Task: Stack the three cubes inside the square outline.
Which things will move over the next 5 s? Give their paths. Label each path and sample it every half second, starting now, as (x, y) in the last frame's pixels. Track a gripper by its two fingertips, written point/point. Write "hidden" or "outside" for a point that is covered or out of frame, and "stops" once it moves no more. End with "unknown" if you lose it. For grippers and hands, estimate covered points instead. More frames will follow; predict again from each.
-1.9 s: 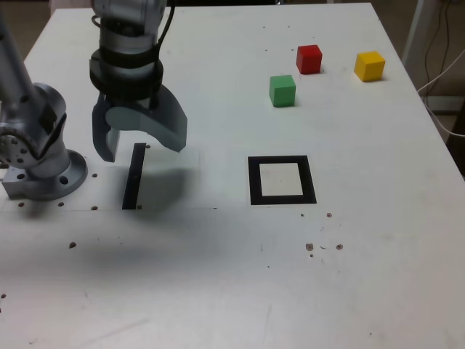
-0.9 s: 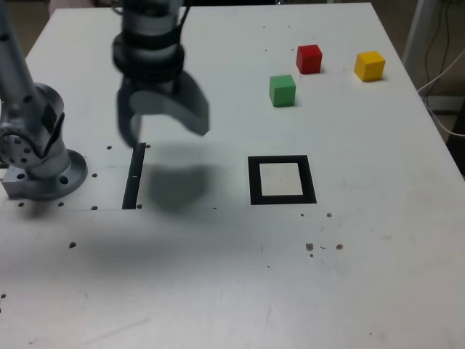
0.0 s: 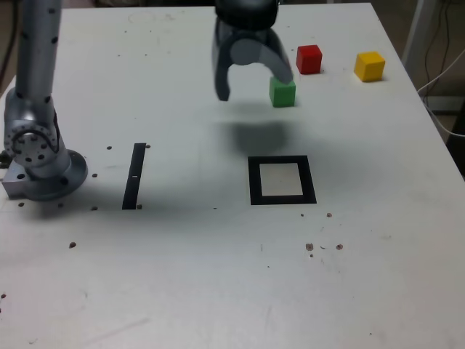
red cube: (309, 60) (309, 60) (309, 60) (309, 60) (308, 60) (308, 60) (304, 55) (300, 50) (303, 51) (289, 70) (278, 112)
gripper: (282, 98)/(225, 92) (312, 76)/(260, 73) (330, 59)/(281, 59) (335, 54)/(290, 56) (318, 67)/(293, 68) (309, 64)/(296, 64) (309, 64)/(296, 64) (306, 54)/(293, 54) (312, 56)/(297, 55) (298, 75)/(281, 73) (285, 121)/(266, 119)

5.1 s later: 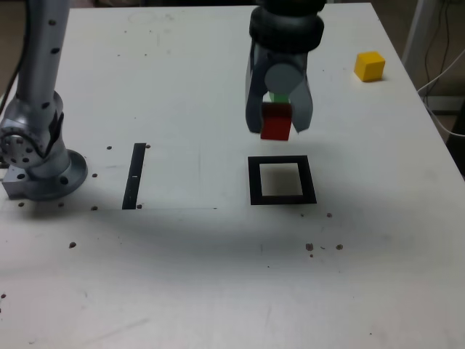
red cube: (276, 121) (275, 149) (279, 166) stops
gripper: (285, 129)/(266, 127) (283, 156)/(265, 155) (288, 173)/(269, 172) (291, 177)/(272, 176) (326, 176)/(264, 171) (320, 169)/(258, 163) (320, 134)/(258, 131) (351, 103)/(292, 100) (373, 83)/(317, 84) (393, 56)/(340, 64) (400, 58)/(349, 69)

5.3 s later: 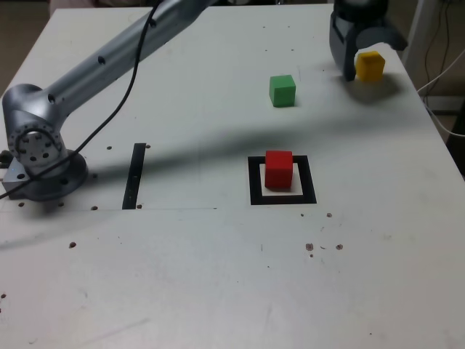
yellow cube: (370, 66) (371, 66) (371, 67) (372, 67) (368, 68) (365, 64) (352, 51) (309, 39) (278, 76) (280, 100) (282, 122)
gripper: (404, 58)/(354, 70) (408, 56)/(362, 70) (384, 64)/(364, 70) (383, 65)/(369, 70) (384, 67)/(370, 71) (380, 61)/(365, 65) (368, 50)/(351, 53) (326, 39)/(306, 41) (290, 76)/(270, 77) (288, 101)/(267, 102) (295, 125)/(274, 125)

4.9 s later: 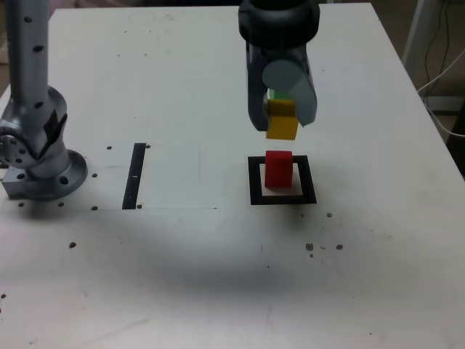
yellow cube: (282, 119) (282, 132) (282, 145) (284, 148) stops
gripper: (294, 119)/(273, 120) (294, 143)/(274, 143) (295, 147)/(275, 147) (335, 147)/(271, 146) (331, 149)/(264, 147) (314, 105)/(251, 107) (314, 85)/(258, 87) (312, 93)/(264, 93) (291, 99)/(270, 97) (287, 96)/(273, 95) (288, 96)/(273, 95)

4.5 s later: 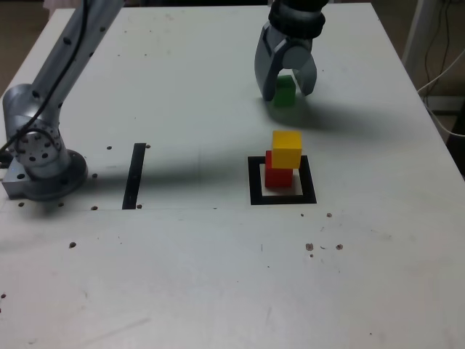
green cube: (283, 91) (278, 92) (280, 87) (283, 80) (288, 104) (287, 113) (287, 122) (288, 129) stops
gripper: (287, 96)/(273, 95) (288, 96)/(273, 95) (287, 86)/(271, 84) (292, 87)/(272, 85) (298, 112)/(277, 109) (297, 126)/(276, 122) (297, 131)/(274, 126) (339, 137)/(269, 123) (329, 128)/(260, 114) (269, 119)/(199, 106) (214, 148)/(148, 136)

